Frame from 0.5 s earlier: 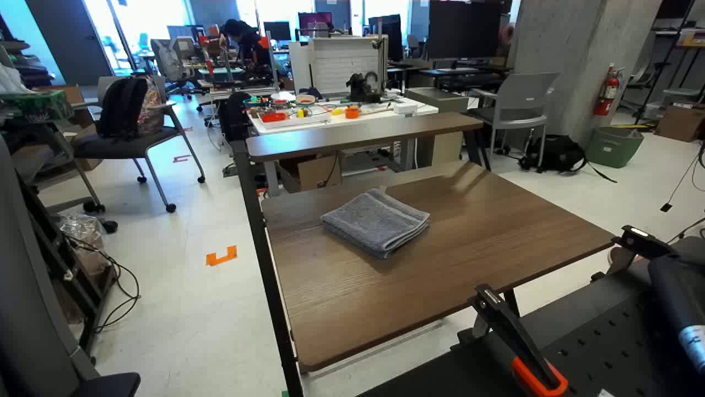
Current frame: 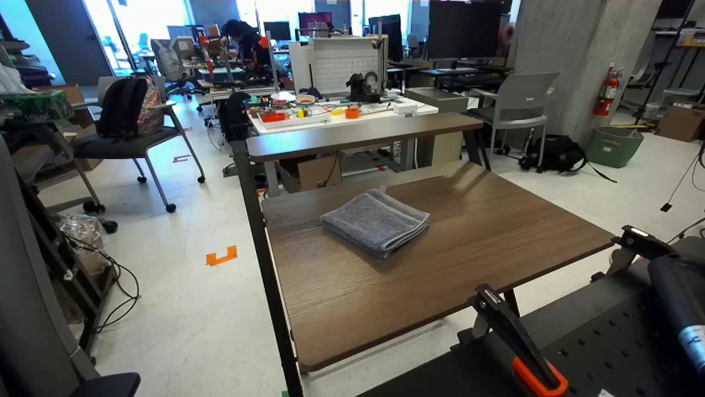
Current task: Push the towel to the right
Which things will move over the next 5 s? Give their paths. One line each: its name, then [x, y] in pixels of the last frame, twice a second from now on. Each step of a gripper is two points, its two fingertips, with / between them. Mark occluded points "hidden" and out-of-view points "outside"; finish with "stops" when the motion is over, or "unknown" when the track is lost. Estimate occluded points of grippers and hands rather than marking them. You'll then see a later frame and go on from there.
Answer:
folded gray towel: [376, 222] [376, 222] [376, 222] [376, 222] [376, 222] [376, 222] [376, 222] [376, 222] [388, 218] [412, 213] [440, 206]
black two-finger gripper: outside outside outside [423, 135]/[487, 134] [406, 153]/[466, 152] [390, 170]/[445, 170] [367, 192]/[417, 192] [359, 212]/[405, 212] [377, 217]/[416, 216] [403, 212]/[440, 211] [429, 204]/[468, 204]

